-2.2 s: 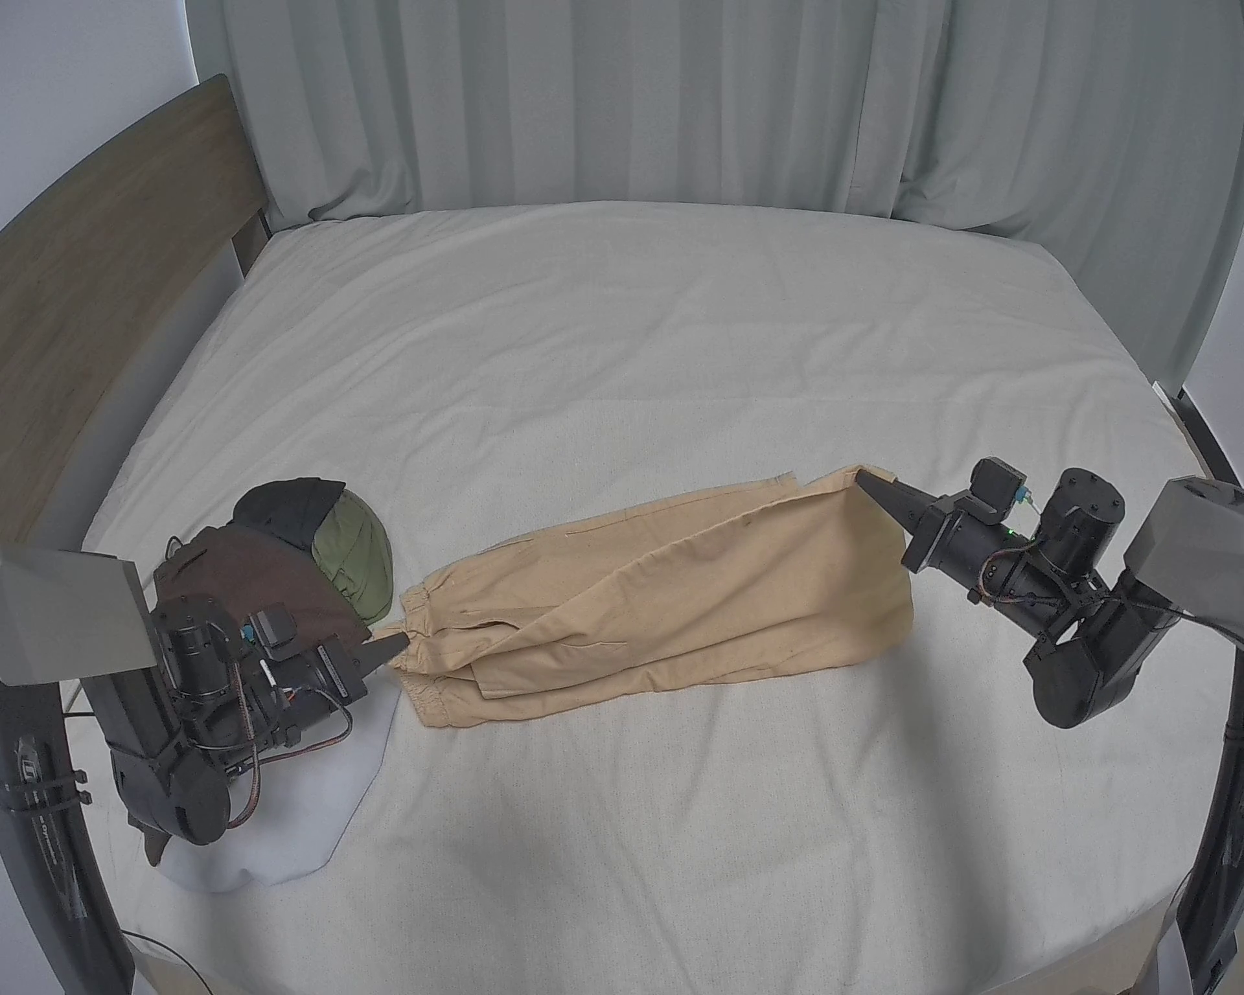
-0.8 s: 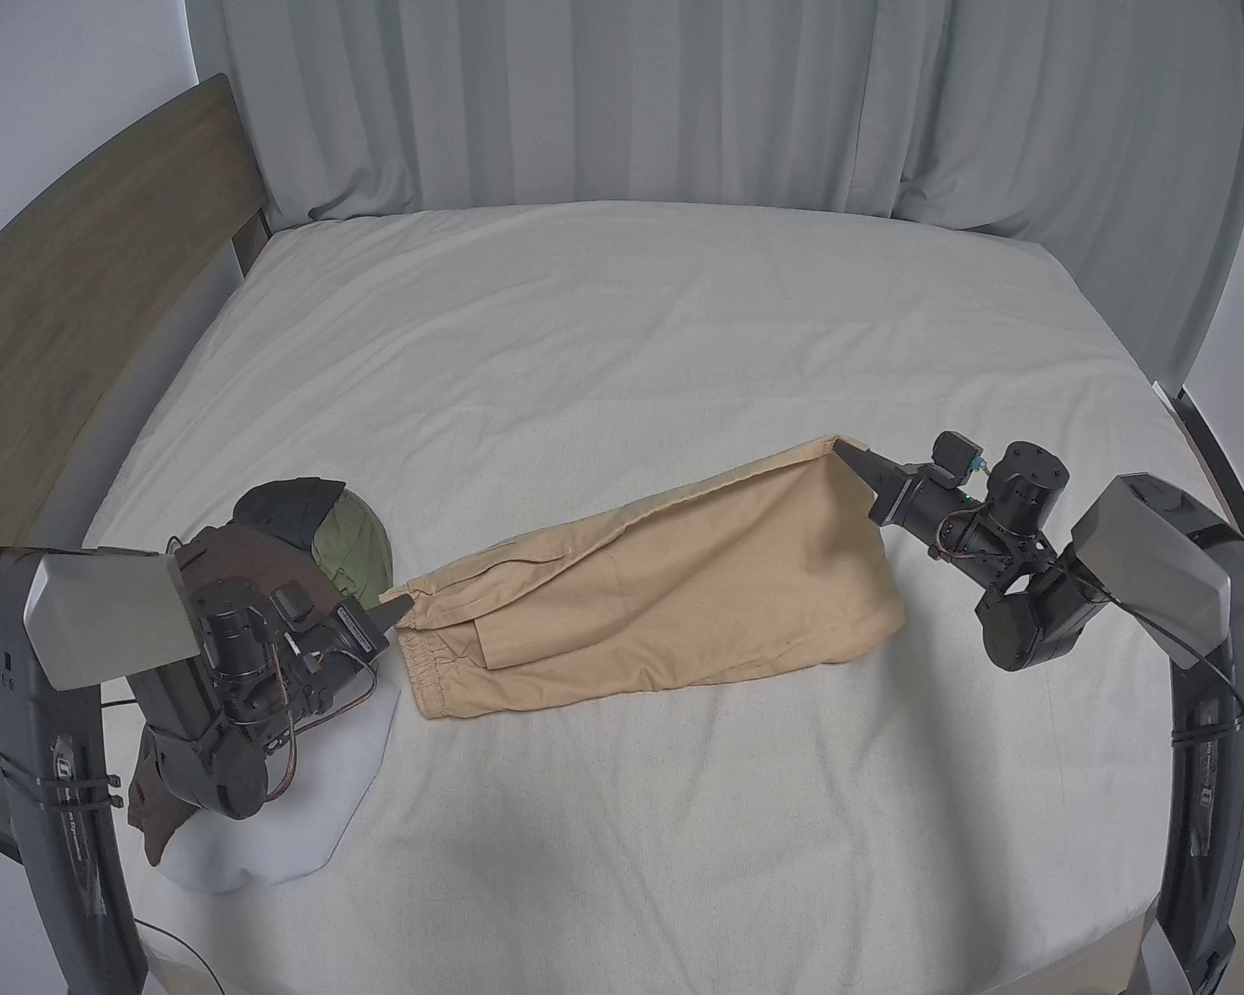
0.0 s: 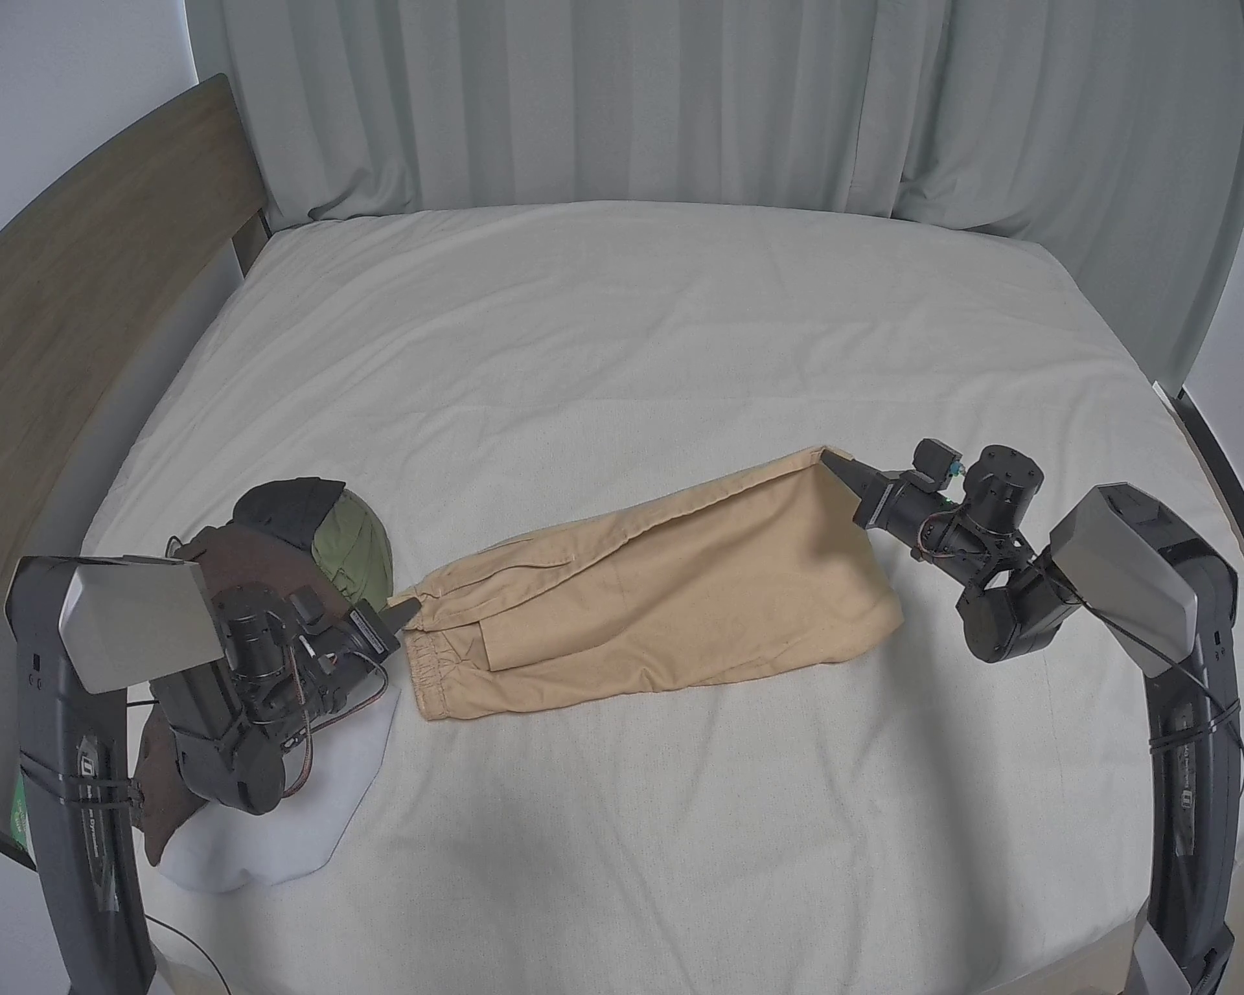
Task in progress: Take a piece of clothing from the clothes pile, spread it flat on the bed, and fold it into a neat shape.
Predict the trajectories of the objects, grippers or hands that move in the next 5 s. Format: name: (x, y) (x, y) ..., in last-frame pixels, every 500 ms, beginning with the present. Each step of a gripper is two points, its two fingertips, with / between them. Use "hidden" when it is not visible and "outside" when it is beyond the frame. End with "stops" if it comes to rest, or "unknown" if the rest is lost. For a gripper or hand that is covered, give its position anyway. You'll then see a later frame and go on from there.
robot's left gripper: (414, 609)/(417, 606) (389, 616)/(428, 576) (377, 596)/(415, 552) (376, 574)/(416, 529) (380, 553)/(420, 509) (377, 526)/(421, 486) (382, 509)/(439, 486) (373, 537)/(453, 568) (373, 553)/(453, 584) stops
robot's right gripper: (827, 453)/(829, 453) (805, 466)/(845, 465) (793, 509)/(842, 500) (776, 561)/(827, 546) (771, 614)/(822, 597) (772, 659)/(823, 639) (770, 692)/(823, 673) (769, 679)/(822, 670) (741, 657)/(792, 661) (718, 640)/(771, 648) (746, 644)/(750, 645)

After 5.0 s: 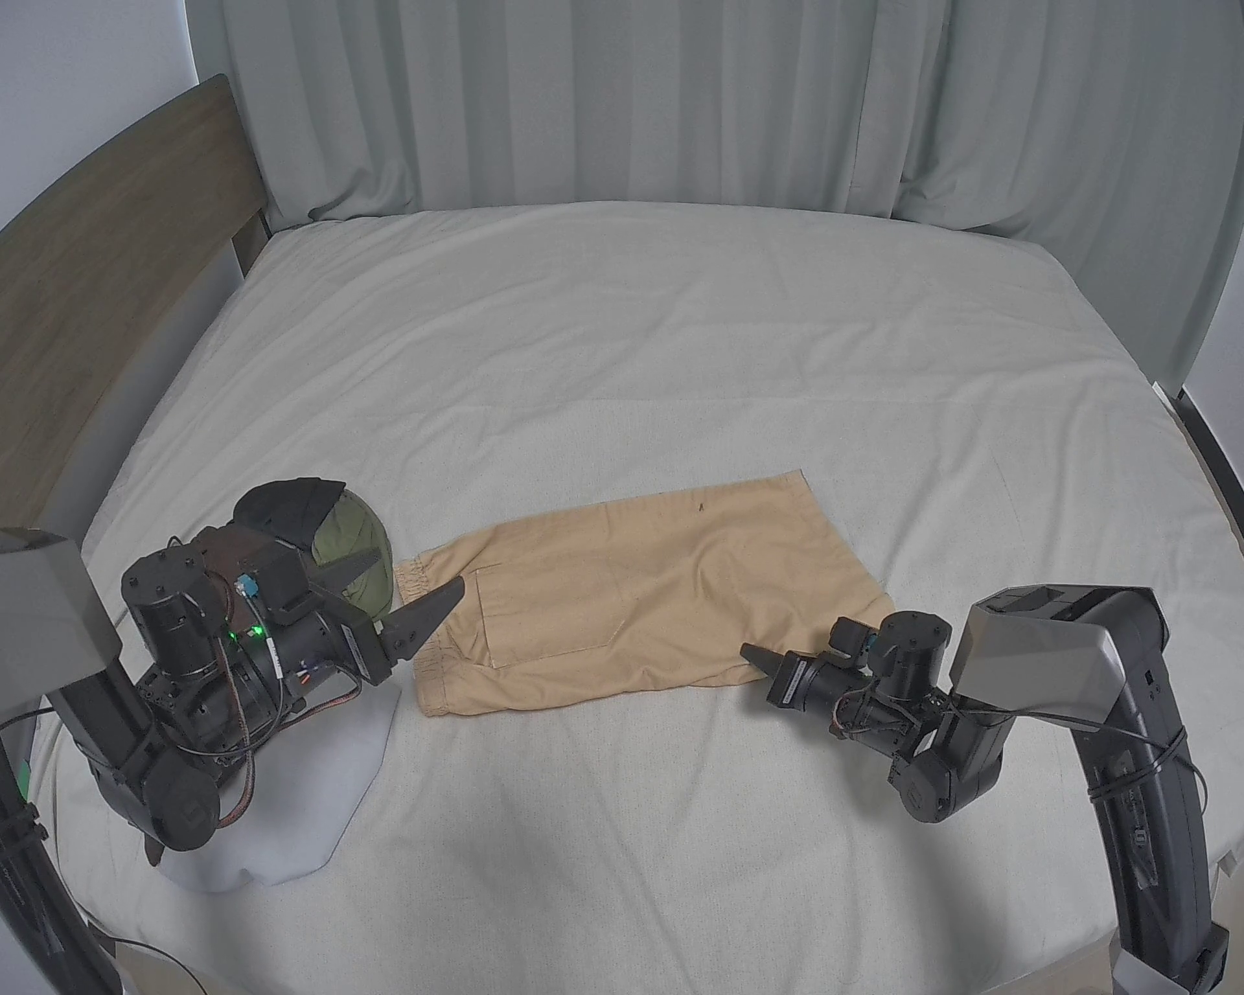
tan shorts: (647, 597) (661, 618) (676, 638) (688, 658) (699, 675) (709, 692) stops
robot's left gripper: (380, 556)/(459, 586) (384, 559)/(463, 589) (385, 562)/(463, 591) (386, 564)/(464, 593) (388, 565)/(465, 591) (392, 558)/(467, 584) (394, 564)/(468, 589) (398, 571)/(471, 598) (407, 582)/(477, 602) (422, 627)/(489, 640) (430, 662)/(495, 672)
robot's right gripper: (746, 644)/(750, 645) (759, 659)/(763, 659) (780, 691)/(784, 691) (811, 741)/(816, 741) (829, 771)/(834, 771) (795, 823)/(858, 812) (781, 842)/(838, 810) (805, 736)/(853, 701) (830, 691)/(874, 659) (834, 694)/(878, 664) (830, 702)/(875, 672)

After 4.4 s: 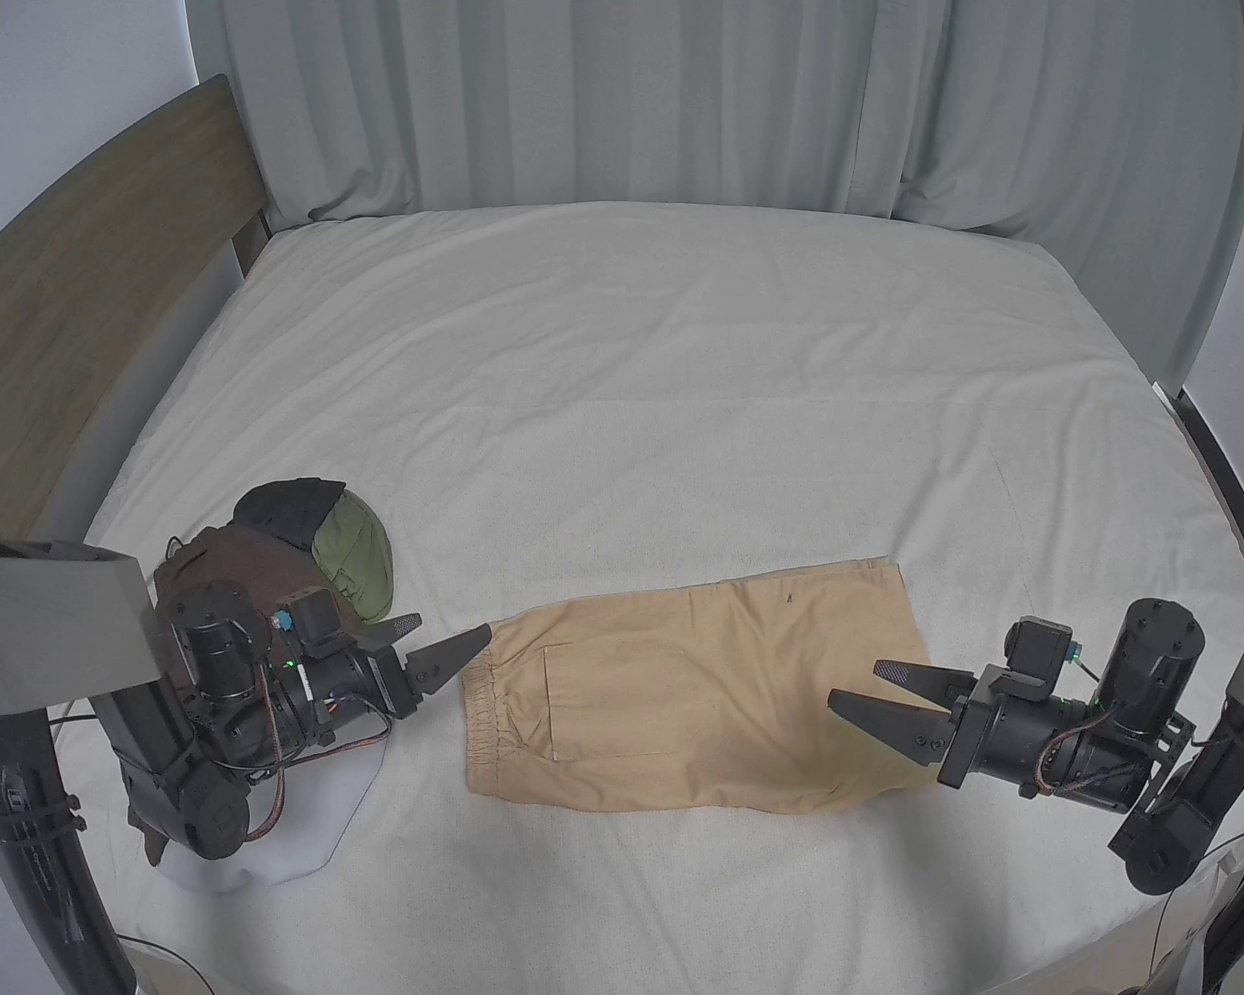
tan shorts: (711, 696) (711, 696) (711, 696) (711, 696) (711, 696) (711, 696) (711, 696) (710, 695) (708, 694) (697, 694) (678, 695)
robot's left gripper: (420, 621)/(487, 634) (428, 654)/(493, 664) (439, 686)/(503, 694) (449, 697)/(510, 691) (469, 713)/(530, 699) (489, 717)/(546, 694) (495, 720)/(550, 698) (517, 713)/(524, 710) (513, 708)/(520, 705) (498, 703)/(504, 700) (481, 700)/(487, 697)
robot's right gripper: (834, 694)/(878, 663) (831, 701)/(876, 670) (827, 707)/(873, 677) (822, 714)/(869, 685) stops

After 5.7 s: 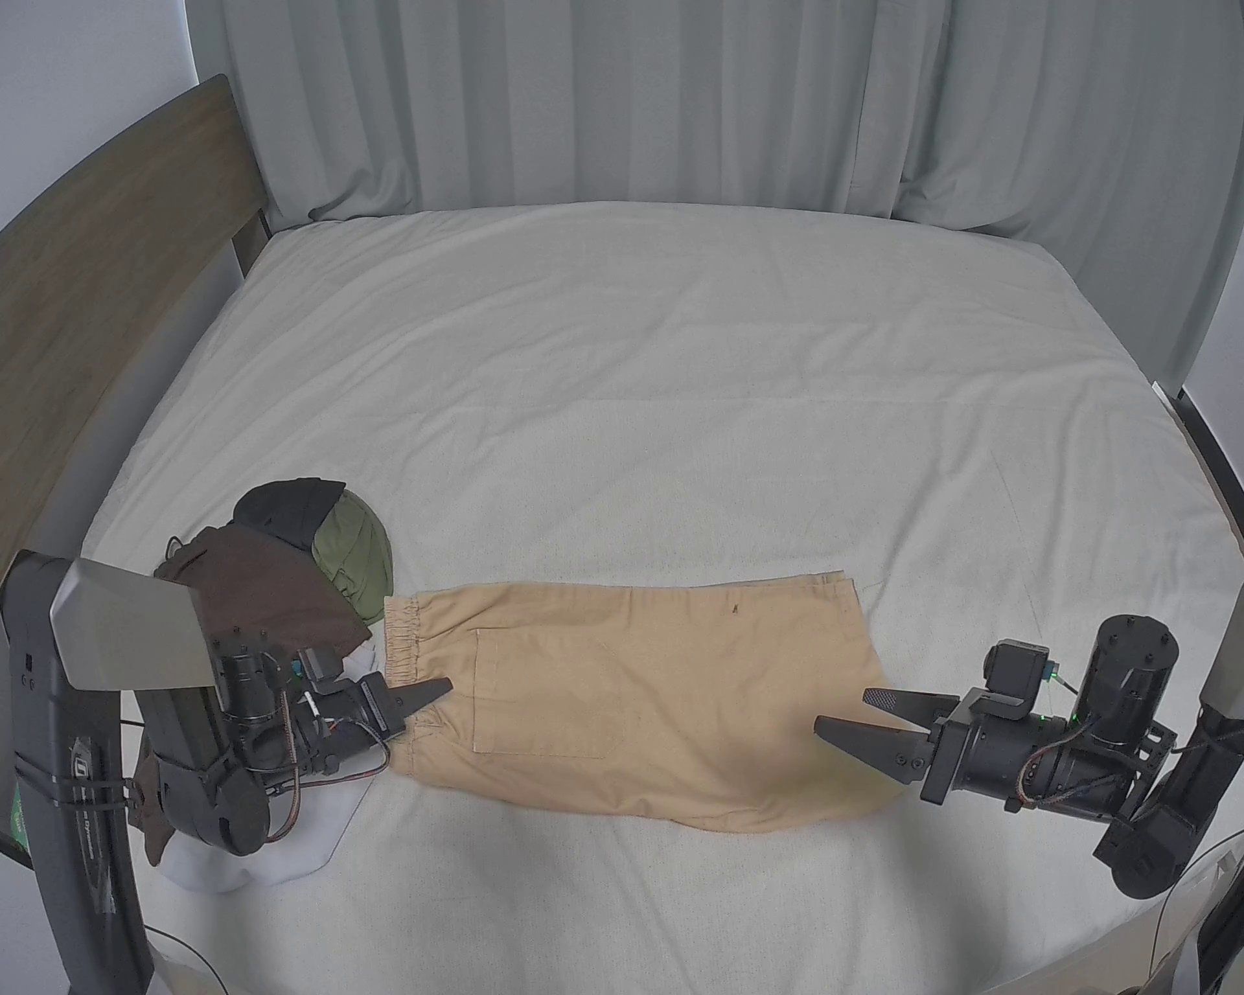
tan shorts: (649, 700) (640, 701) (643, 700) (647, 698) (653, 694) (661, 690) (672, 684) (687, 682) (704, 680) (723, 682) (741, 682)
robot's left gripper: (442, 688)/(447, 685) (431, 687)/(436, 684) (446, 677)/(452, 675) (454, 672)/(460, 670) (463, 664)/(469, 662) (490, 644)/(496, 641) (524, 636)/(530, 633) (556, 634)/(562, 631) (588, 633)/(594, 629) (635, 633)/(642, 630) (683, 627)/(690, 622)
robot's right gripper: (819, 720)/(867, 691) (820, 719)/(868, 690) (820, 718)/(868, 689) (823, 714)/(870, 686) (824, 713)/(871, 684) (824, 715)/(872, 686) (826, 711)/(873, 681) (828, 695)/(875, 667) (840, 670)/(885, 644) (855, 635)/(895, 618) (867, 609)/(907, 595)

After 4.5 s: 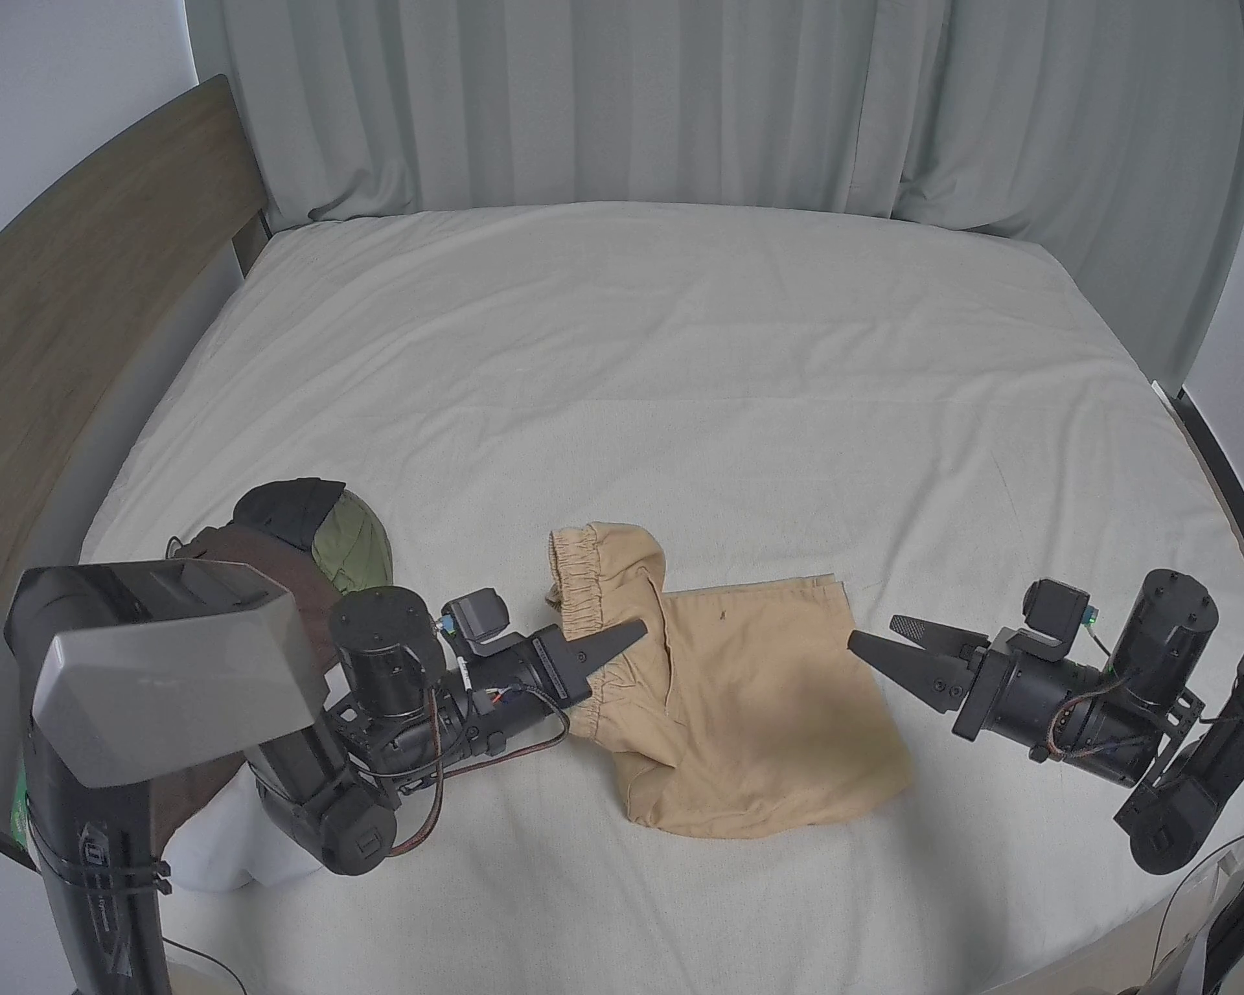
tan shorts: (723, 682) (741, 682) (754, 692) (758, 701) (762, 707) (767, 710) stops
robot's left gripper: (635, 633)/(642, 630) (683, 627)/(690, 622) (725, 647)/(731, 643) (758, 669)/(765, 666) (740, 686)/(785, 667) (744, 681)/(803, 664) (689, 647)/(752, 635) (597, 584)/(674, 596) (472, 609)/(538, 689) (441, 614)/(502, 704) (442, 627)/(503, 718)
robot's right gripper: (855, 635)/(895, 618) (867, 609)/(907, 595) (875, 587)/(914, 576) (876, 585)/(916, 574) (876, 588)/(916, 577) (873, 602)/(914, 589) (850, 655)/(894, 640) (827, 708)/(874, 689) (824, 723)/(872, 705) (810, 748)/(867, 734) (805, 772)/(864, 761)

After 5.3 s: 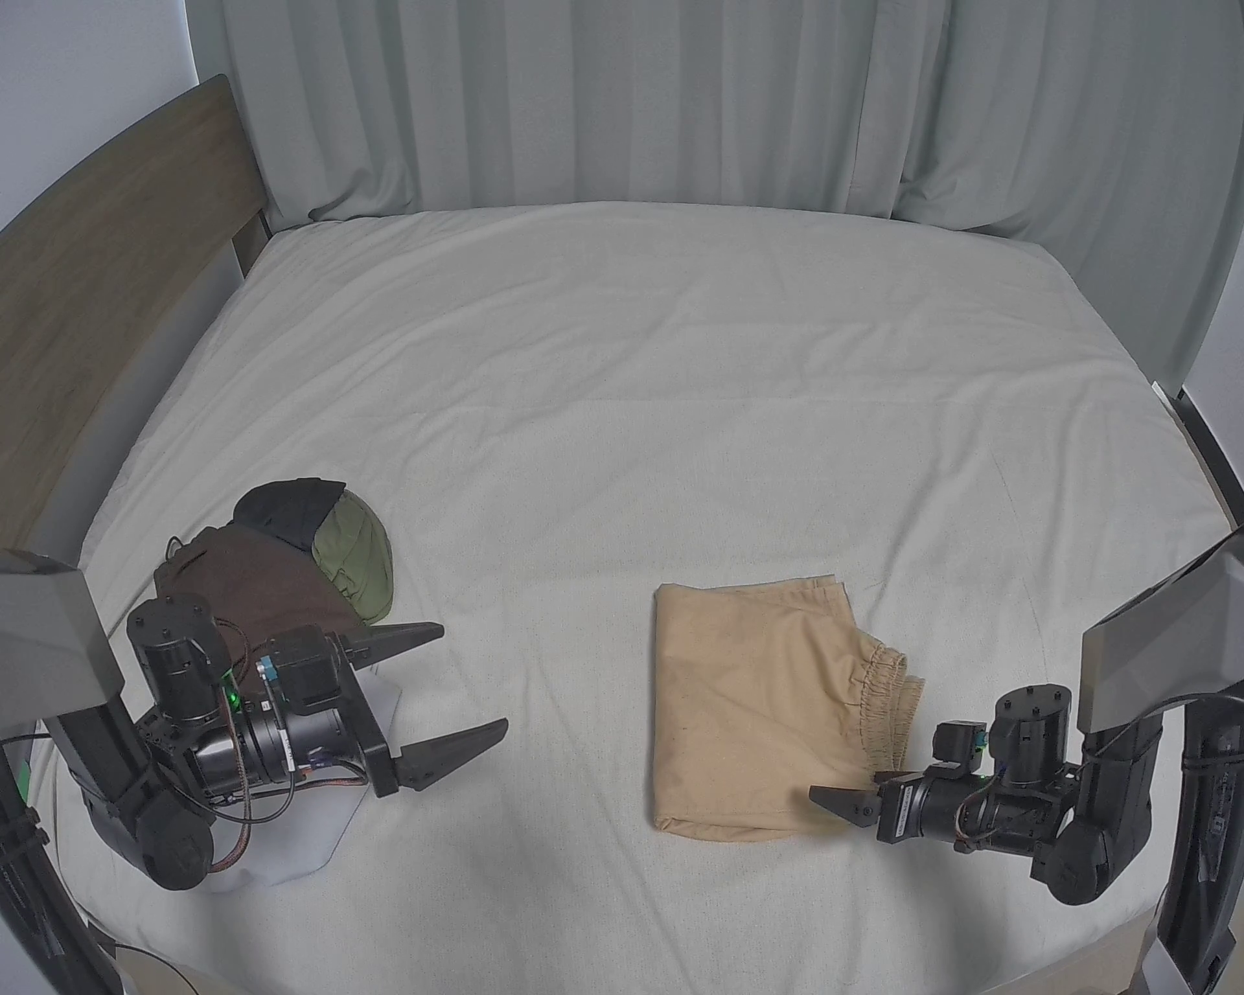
robot's left gripper: (443, 634)/(503, 726) (446, 641)/(506, 733) (460, 649)/(519, 745) stops
robot's right gripper: (814, 788)/(877, 775) (812, 771)/(875, 760) (825, 687)/(885, 692) (826, 689)/(886, 696) (840, 716)/(897, 713) (864, 781)/(922, 765) (854, 790)/(912, 777) (834, 780)/(891, 775) (857, 774)/(866, 773) (849, 752)/(859, 751) (843, 724)/(853, 721)

